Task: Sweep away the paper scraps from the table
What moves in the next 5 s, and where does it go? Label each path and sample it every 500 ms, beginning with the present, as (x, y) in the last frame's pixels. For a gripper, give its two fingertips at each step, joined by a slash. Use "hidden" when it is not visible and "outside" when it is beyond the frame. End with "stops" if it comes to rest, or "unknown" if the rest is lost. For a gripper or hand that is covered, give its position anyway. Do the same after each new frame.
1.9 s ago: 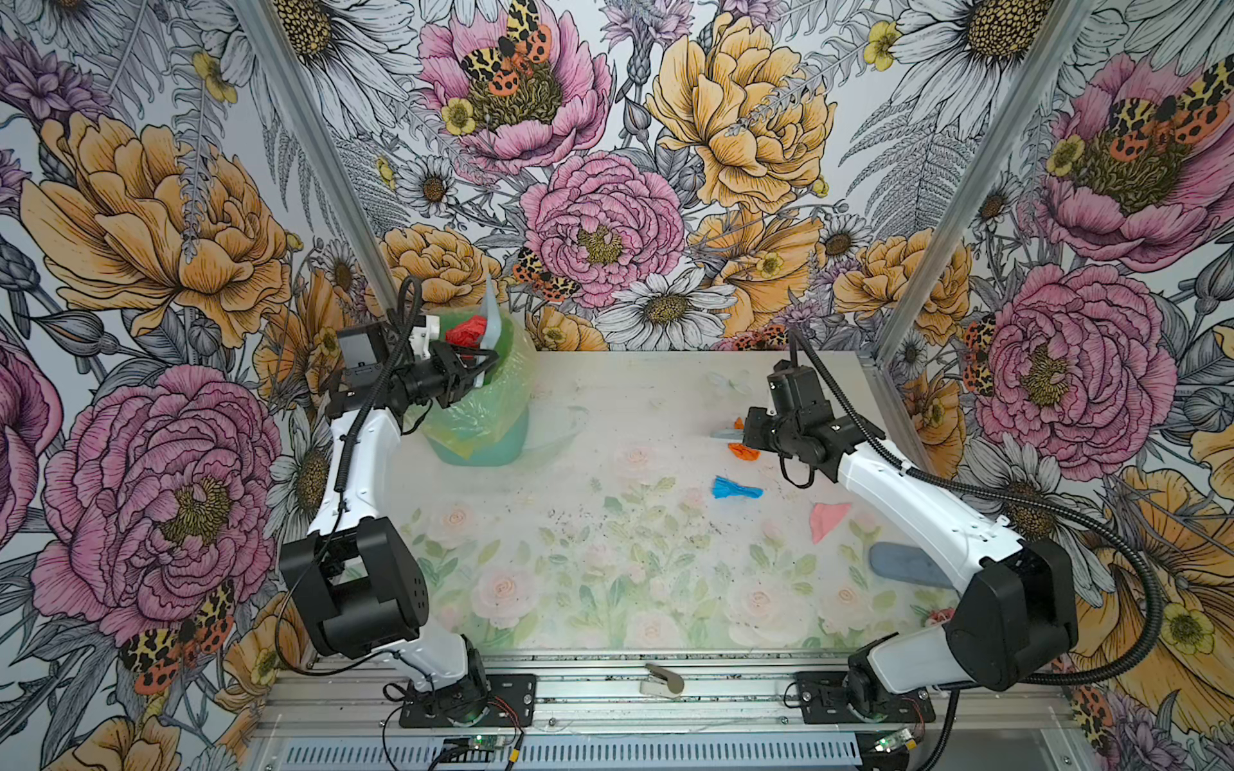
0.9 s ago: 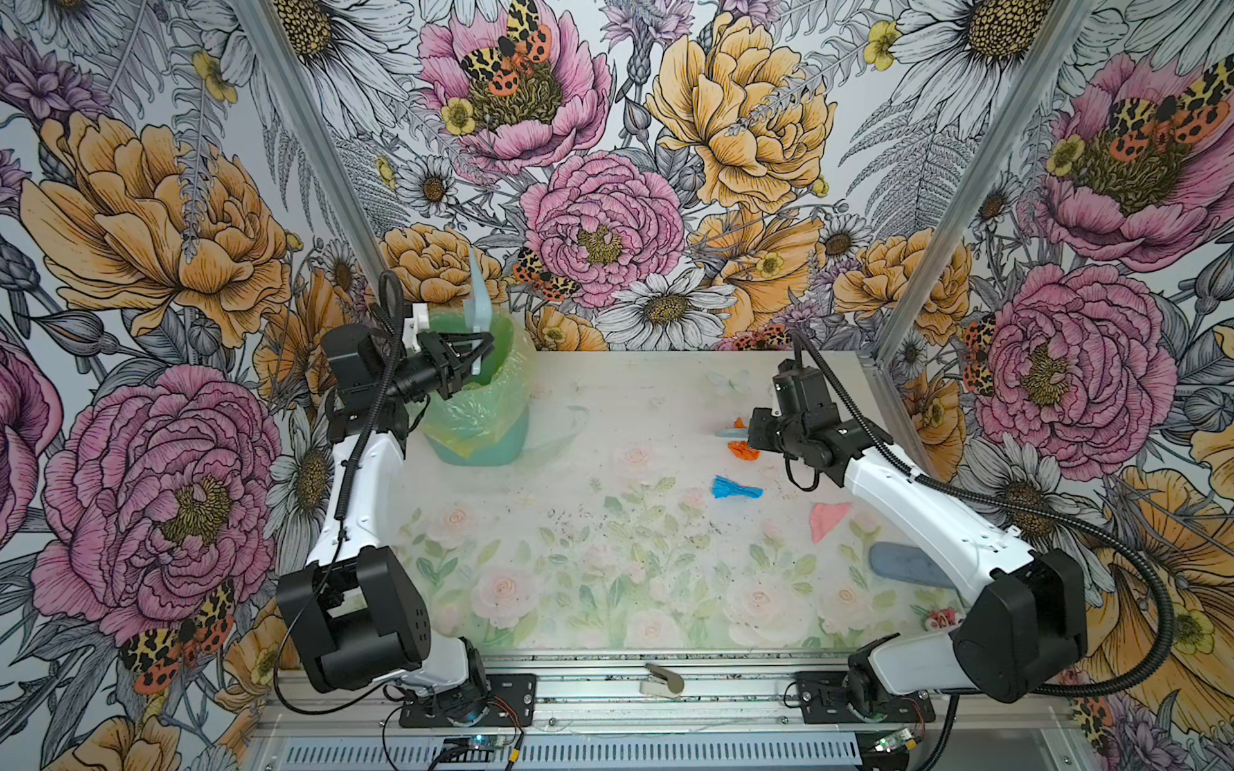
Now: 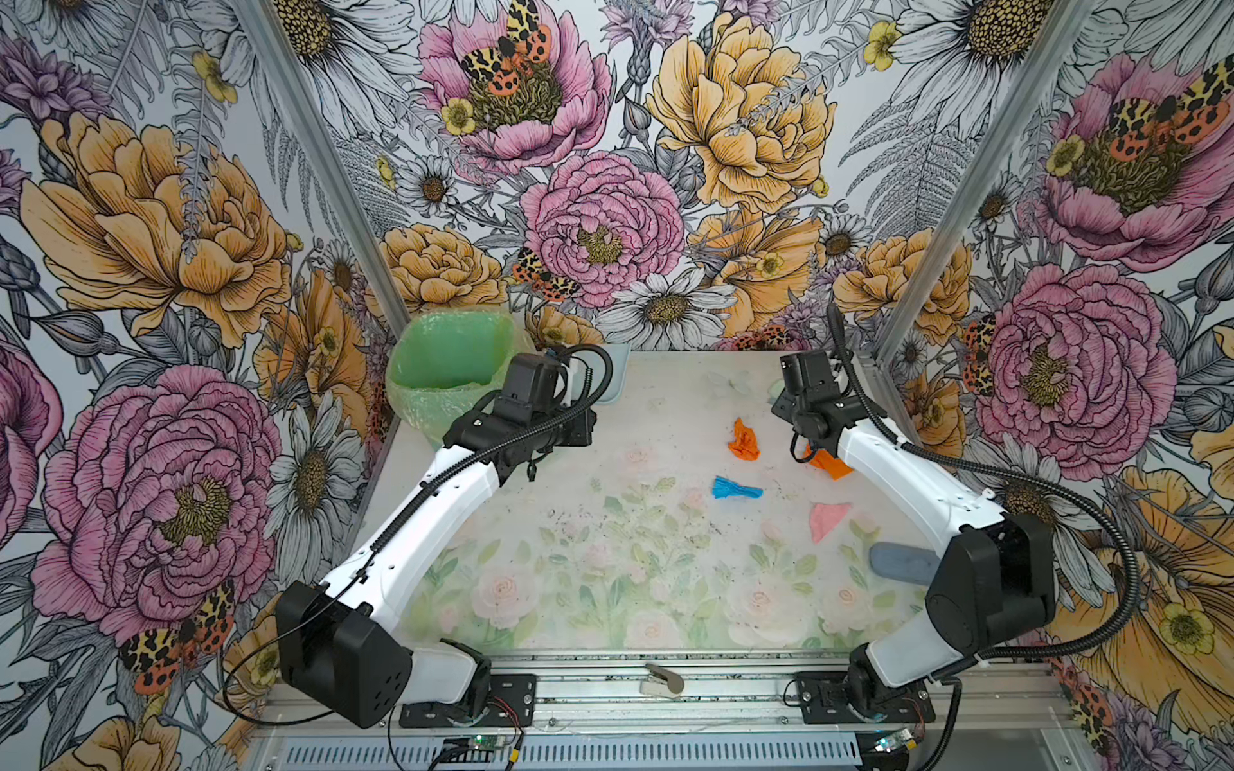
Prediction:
grey-blue dustpan: (598, 376) (623, 427) (639, 458) (647, 474) (650, 479) (654, 484) (656, 485) stops
small grey hand brush: (781, 409) (774, 422) (769, 430) (764, 430) (761, 422) (758, 414) (740, 415) (713, 438) (700, 447) (723, 430) (724, 439)
crumpled orange paper scrap: (742, 439) (742, 439) (742, 439) (738, 439) (728, 436) (717, 434) (714, 438) (699, 456) (689, 468) stops
robot's left gripper: (585, 418)/(594, 418) (603, 463)/(612, 465) (614, 487)/(622, 489) (625, 506)/(632, 508) (624, 515)/(632, 517) (624, 514)/(632, 517) (628, 516)/(636, 519) stops
robot's right gripper: (799, 401)/(808, 406) (791, 414)/(800, 418) (787, 424)/(796, 427) (774, 430)/(783, 433) (743, 436)/(752, 438) (767, 403)/(776, 406) (749, 407)/(757, 410) (717, 433)/(725, 435) (686, 447)/(694, 449) (729, 420)/(737, 422) (749, 430)/(758, 430)

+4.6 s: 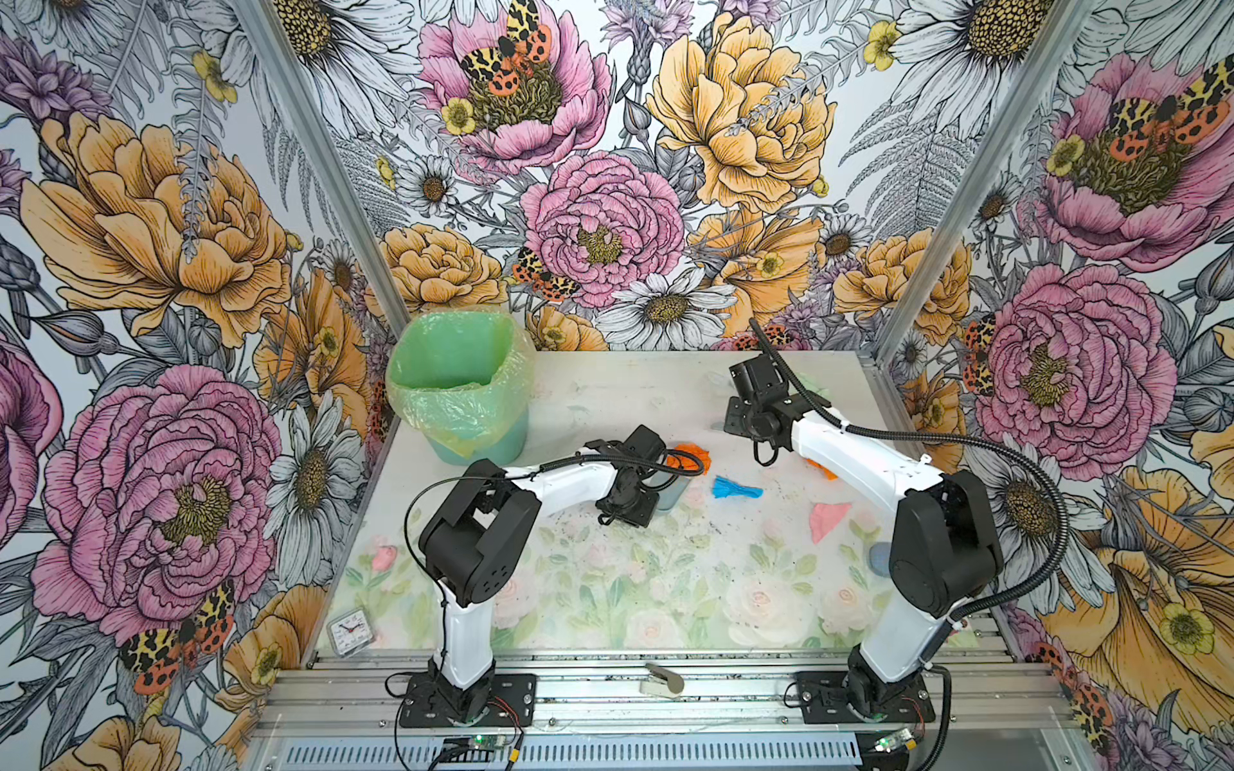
grey-blue dustpan: (663, 488) (663, 488) (663, 488) (663, 488) (663, 488) (664, 487) (665, 484) (664, 461) (647, 419) (604, 373) (558, 352)
small grey hand brush: (733, 424) (722, 443) (708, 458) (711, 428) (688, 423) (682, 440) (698, 438) (740, 416) (764, 411) stops
crumpled orange paper scrap: (686, 461) (684, 462) (671, 465) (665, 466) (665, 466) (667, 470) (667, 472) (667, 454) (652, 417) (606, 372) (554, 352)
robot's left gripper: (634, 517)/(642, 520) (635, 518)/(642, 520) (636, 518)/(643, 521) (636, 518)/(643, 521) (636, 518)/(643, 521) (636, 518)/(643, 521) (639, 516)/(647, 519) (638, 494)/(646, 497) (631, 458)/(639, 461) (578, 396)/(587, 397) (530, 379)/(538, 377)
robot's right gripper: (740, 418)/(749, 420) (744, 432)/(753, 432) (712, 449)/(721, 448) (722, 430)/(731, 430) (689, 411)/(697, 411) (684, 445)/(693, 445) (703, 430)/(712, 431) (765, 391)/(775, 394) (777, 408)/(786, 410) (773, 412)/(782, 414) (770, 414)/(779, 417)

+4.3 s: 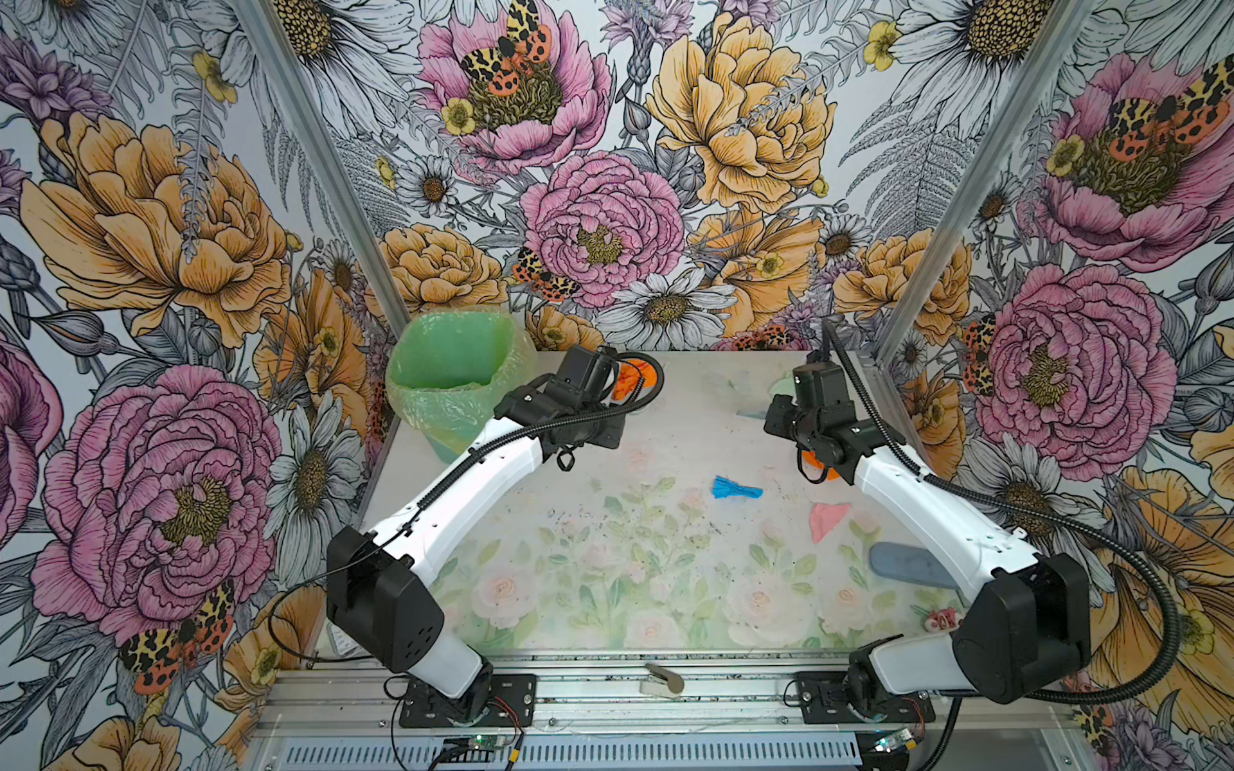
grey-blue dustpan: (623, 382) (577, 360) (531, 339) (492, 320) (485, 310) (479, 302) (476, 301) (494, 309) (555, 340) (601, 379) (618, 413)
small grey hand brush: (762, 414) (760, 417) (757, 420) (756, 422) (756, 423) (756, 424) (755, 423) (759, 404) (781, 384) stops
crumpled orange paper scrap: (627, 380) (575, 360) (523, 340) (479, 322) (466, 318) (457, 324) hidden hidden hidden hidden hidden
robot's left gripper: (606, 421)/(614, 423) (547, 383)/(556, 382) (517, 375)/(523, 372) (509, 360)/(512, 355) (502, 348)/(503, 342) (501, 341)/(498, 335) (500, 340)/(496, 334) (511, 350)/(511, 345) (563, 387)/(569, 384) (594, 422)/(602, 421) (609, 449)/(618, 450)
robot's right gripper: (775, 409)/(784, 412) (771, 413)/(780, 416) (768, 415)/(777, 417) (768, 415)/(777, 417) (768, 415)/(777, 417) (768, 418)/(777, 420) (768, 418)/(776, 421) (772, 397)/(781, 399) (799, 375)/(808, 378) (812, 361)/(820, 365) (803, 369)/(810, 374)

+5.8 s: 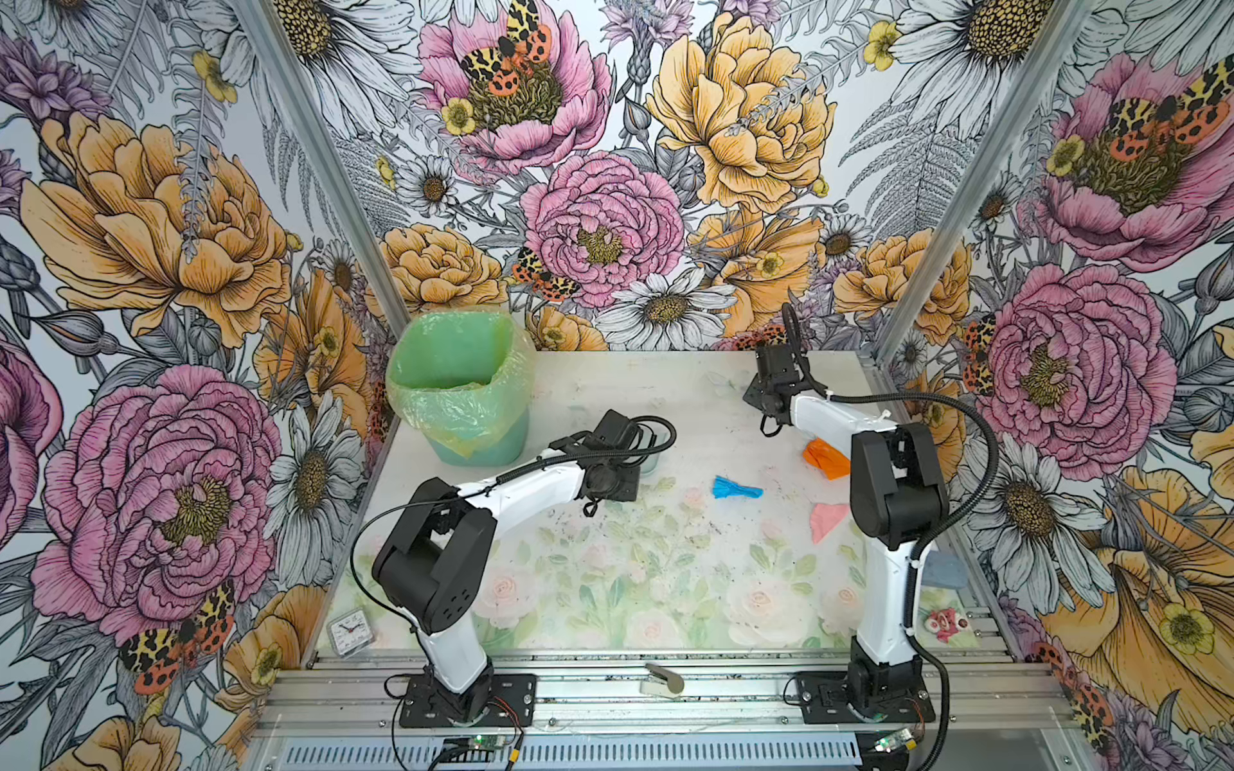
grey-blue dustpan: (638, 453) (644, 478) (650, 488) (654, 492) stops
small grey hand brush: (758, 399) (710, 418) (725, 382) (731, 400) (729, 413) (719, 426) (695, 441) (697, 428) (694, 432) (683, 468) (686, 468)
light green paper scrap: hidden (700, 430) (702, 426) (702, 426) (699, 430) (692, 439) (674, 460) (670, 466) (667, 470) stops
robot's left gripper: (619, 486)/(627, 487) (622, 513)/(630, 515) (624, 523)/(632, 524) (630, 527)/(638, 528) stops
robot's right gripper: (762, 393)/(770, 397) (714, 412)/(722, 415) (732, 377)/(740, 381) (739, 397)/(747, 399) (740, 412)/(748, 413) (724, 420)/(732, 421) (701, 442)/(710, 442) (713, 426)/(721, 426) (698, 421)/(707, 420) (684, 457)/(693, 456) (693, 457)/(702, 456)

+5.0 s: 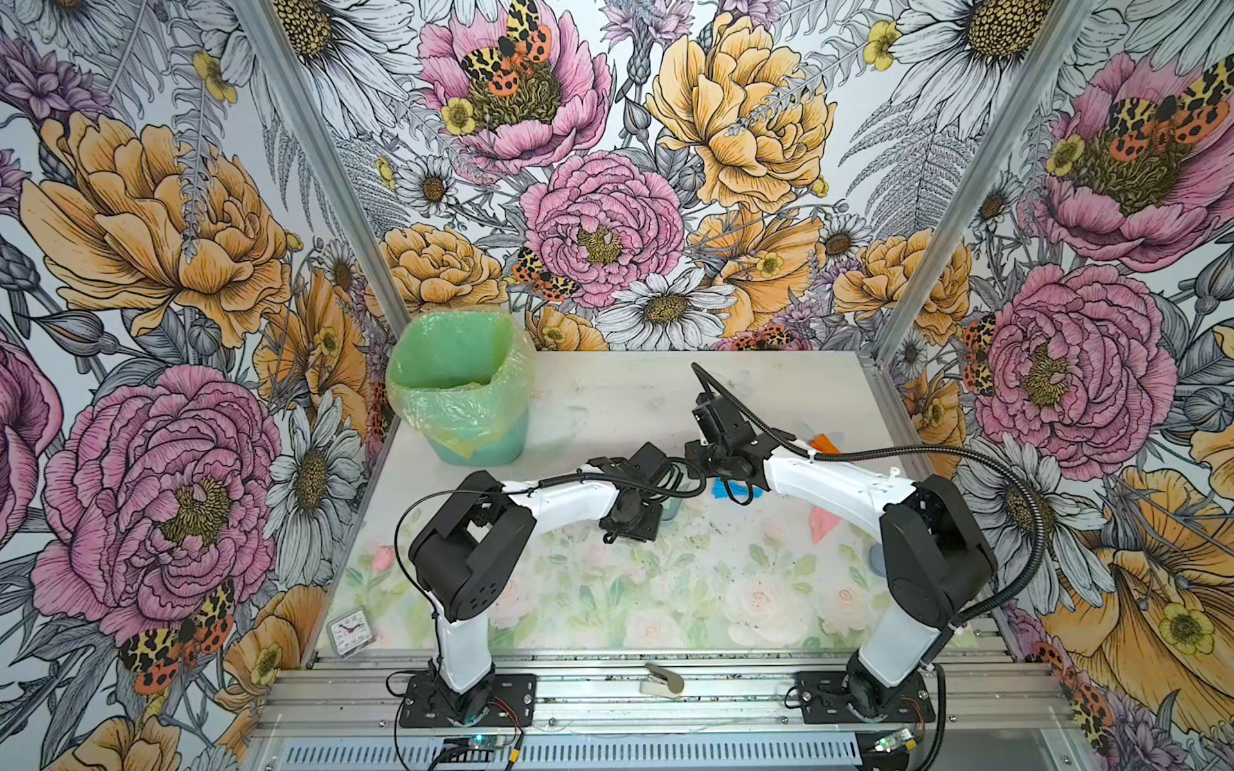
grey-blue dustpan: (663, 495) (661, 476) (651, 444) (600, 376) (521, 337) (492, 335) (489, 324) (485, 315) (477, 308) (469, 303) (483, 310)
small grey hand brush: (686, 468) (721, 424) (729, 429) (729, 434) (727, 438) (727, 438) (727, 440) (727, 441) (727, 441) (727, 441) (734, 450)
light green paper scrap: (661, 478) (663, 465) (654, 437) (604, 376) (522, 326) (488, 322) (480, 312) (476, 306) hidden hidden hidden
robot's left gripper: (637, 531)/(645, 533) (634, 515)/(642, 517) (627, 490)/(635, 493) (582, 433)/(591, 434) (515, 395)/(524, 393) (496, 385)/(503, 381) (498, 369)/(501, 364) (499, 359)/(499, 353) (497, 349)/(495, 343) (494, 343)/(490, 336) (502, 350)/(504, 344)
robot's right gripper: (693, 457)/(702, 456) (731, 422)/(740, 423) (743, 427)/(752, 428) (740, 431)/(748, 432) (737, 433)/(746, 434) (737, 433)/(746, 434) (737, 437)/(746, 438) stops

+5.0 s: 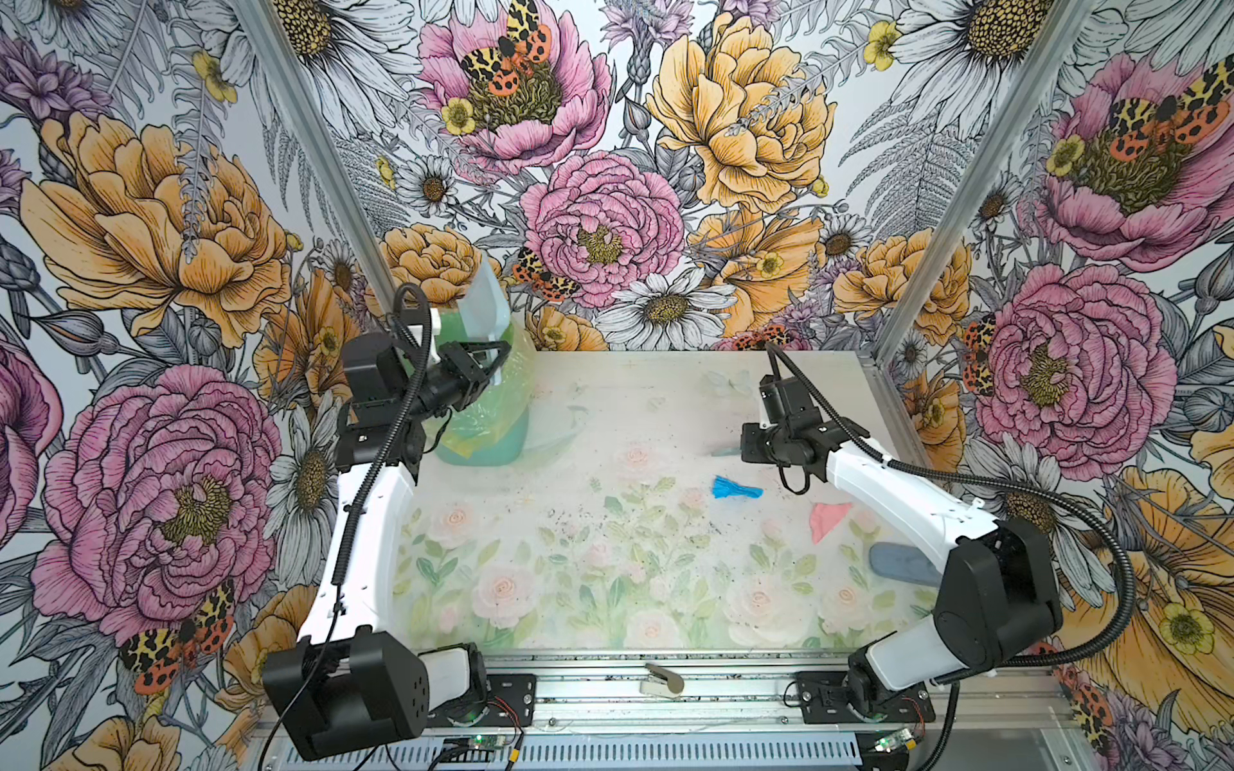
grey-blue dustpan: (484, 310) (577, 364) (607, 427) (628, 457) (635, 469) (648, 489) (661, 505) (670, 513) (672, 516) (671, 515) (678, 522)
small grey hand brush: (735, 451) (791, 468) (809, 511) (787, 497) (771, 469) (809, 462) (789, 468) (749, 470) (756, 457) (781, 449) (788, 453)
pink paper scrap: (827, 518) (827, 518) (829, 518) (829, 510) (795, 483) (789, 480) (787, 481) (766, 481) (755, 478) stops
robot's left gripper: (506, 353)/(509, 347) (575, 412)/(582, 410) (597, 466)/(605, 467) (610, 488)/(618, 490) (611, 500)/(619, 501) (619, 520)/(627, 522) (624, 539)/(631, 543) (635, 544)/(642, 547) (634, 545)/(642, 549) (627, 544)/(635, 548) (637, 558)/(644, 563)
robot's right gripper: (747, 443)/(756, 443) (808, 458)/(818, 459) (814, 503)/(824, 502) (783, 472)/(792, 472) (781, 444)/(790, 445) (828, 440)/(838, 441) (801, 450)/(810, 452) (752, 453)/(760, 455) (767, 433)/(776, 435) (793, 436)/(802, 438) (804, 442)/(813, 445)

